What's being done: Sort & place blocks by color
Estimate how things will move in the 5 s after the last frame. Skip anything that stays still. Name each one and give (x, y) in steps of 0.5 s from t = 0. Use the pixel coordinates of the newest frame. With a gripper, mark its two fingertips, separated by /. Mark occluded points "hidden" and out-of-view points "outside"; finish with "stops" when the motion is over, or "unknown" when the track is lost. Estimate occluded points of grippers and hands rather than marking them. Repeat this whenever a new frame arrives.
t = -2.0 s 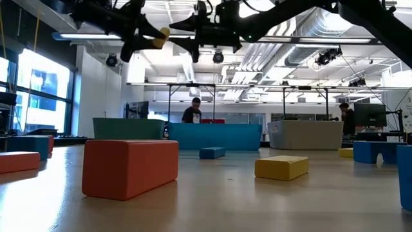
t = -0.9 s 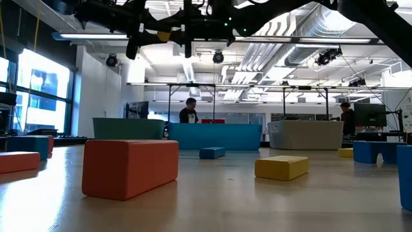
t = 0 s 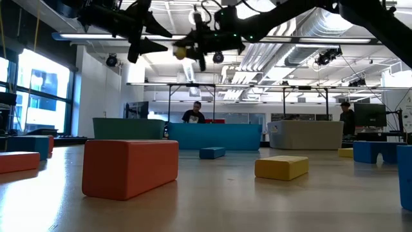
small yellow block: (181, 52) (227, 67) (266, 81) (289, 98) (296, 110) hidden hidden hidden hidden hidden hidden
robot's left gripper: (168, 49)/(172, 37) (166, 51)/(171, 40) (166, 50)/(171, 40) (164, 57)/(169, 46) (164, 58)/(169, 48) (150, 76)/(157, 68) (122, 73)/(125, 67) (87, 66)/(87, 55) (20, 47)/(2, 25) outside outside
robot's right gripper: (173, 45)/(174, 51) (217, 67)/(220, 69) (258, 88)/(262, 88) (282, 100)/(286, 100) (291, 127)/(296, 126) (286, 128)/(295, 127) (278, 112)/(287, 111) (272, 86)/(281, 88) (270, 80)/(277, 84) (273, 82)/(281, 85) (273, 81)/(280, 85)

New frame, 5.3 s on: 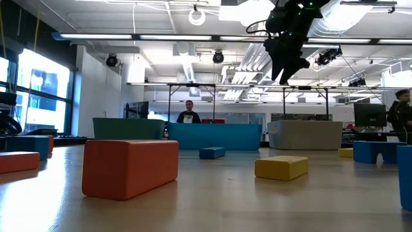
red block: hidden hidden hidden hidden (50, 56) (124, 67) (167, 55) (188, 38) (194, 23) (199, 10) (201, 11)
robot's left gripper: outside outside outside outside (42, 69)/(40, 61) (119, 80)/(120, 77) (172, 71)/(174, 65) (195, 40)/(196, 34) (201, 19)/(201, 14) (205, 16)/(205, 10) (206, 18)/(207, 12)
robot's right gripper: (273, 81)/(280, 85) (273, 81)/(280, 85) (273, 81)/(280, 85) (272, 81)/(279, 84) (268, 78)/(273, 82) (264, 76)/(269, 80) (246, 64)/(251, 71) (220, 25)/(221, 37) (210, 2)/(209, 15) outside/(203, 11) (196, 1)/(197, 15)

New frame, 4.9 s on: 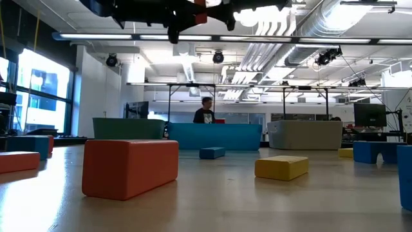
red block: (200, 10) (202, 15) (204, 23) (220, 49) (227, 89) (231, 115) hidden hidden hidden hidden hidden
robot's left gripper: (205, 18)/(206, 12) (207, 21)/(207, 15) (205, 27)/(206, 18) (196, 44)/(200, 34) (187, 58)/(193, 50) (182, 69)/(188, 62) stops
robot's right gripper: outside/(200, 12) (195, 8)/(196, 16) (196, 15)/(198, 21) (214, 44)/(217, 47) (219, 89)/(222, 92) (221, 119)/(225, 121) (226, 126)/(230, 127) (226, 115)/(236, 119) (260, 101)/(265, 104) (296, 100)/(294, 102) (344, 113)/(334, 114)

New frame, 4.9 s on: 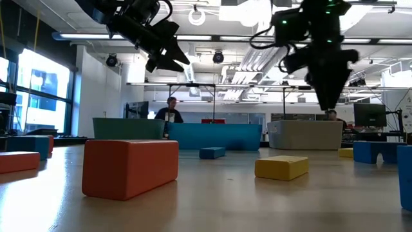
long flat yellow block: (357, 153) (357, 153) (357, 153) (354, 153) (317, 130) hidden hidden hidden hidden hidden hidden
robot's left gripper: (184, 70)/(189, 64) (182, 71)/(188, 65) (181, 72)/(187, 66) (181, 72)/(187, 66) (181, 72)/(187, 66) (181, 72)/(187, 66) (181, 72)/(187, 66) (180, 72)/(187, 67) (172, 79)/(178, 74) (157, 84)/(162, 79) (131, 93)/(135, 87)
robot's right gripper: (333, 110)/(326, 111) (365, 136)/(344, 136) (371, 155)/(348, 153) (368, 160)/(359, 158) (325, 136)/(320, 135) (287, 97)/(288, 94) (301, 118)/(305, 116) (305, 135)/(310, 134) (293, 120)/(304, 118) (276, 104)/(286, 106) (270, 101)/(279, 103)

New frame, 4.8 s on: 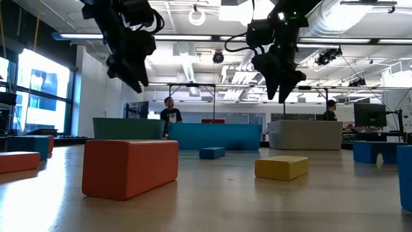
blue block: (28, 148) (28, 148) (28, 148) (28, 148) (29, 148) (30, 148) (39, 141) (65, 123) (129, 92) (139, 89) hidden
robot's left gripper: (140, 92)/(145, 86) (117, 90)/(115, 84) (85, 86)/(73, 78) (49, 108)/(33, 103) (50, 123)/(31, 119) (43, 145)/(22, 147) (34, 157)/(22, 160) (70, 133)/(66, 131) (136, 93)/(139, 91) (137, 100)/(141, 100) (127, 120)/(133, 121)
robot's right gripper: (271, 101)/(280, 104) (269, 99)/(278, 103) (269, 99)/(276, 103) (268, 99)/(274, 103) (264, 98)/(271, 102) (264, 98)/(271, 102) (263, 98)/(270, 102) (256, 95)/(263, 101) (247, 91)/(253, 97) (228, 81)/(236, 89) (226, 81)/(235, 88)

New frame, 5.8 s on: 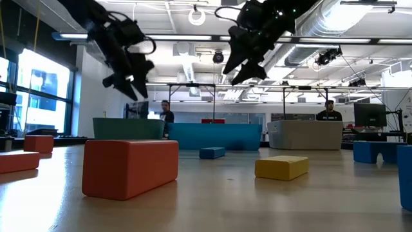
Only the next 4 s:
yellow rectangular block: (281, 168) (281, 168) (281, 168) (281, 168) (278, 167) (274, 167) (263, 155) (245, 122) (236, 96)
robot's left gripper: (137, 101)/(146, 98) (139, 78)/(150, 70) (140, 64)/(152, 51) (132, 50)/(146, 32) (124, 43)/(137, 22) (121, 40)/(133, 17) (122, 41)/(134, 18) (123, 42)/(136, 20) (134, 45)/(148, 31)
robot's right gripper: (224, 75)/(231, 85) (221, 58)/(220, 71) (254, 45)/(236, 60) (298, 74)/(260, 83) (305, 124)/(262, 127) (315, 180)/(271, 173) (299, 176)/(282, 173) (259, 125)/(249, 124) (245, 89)/(239, 89)

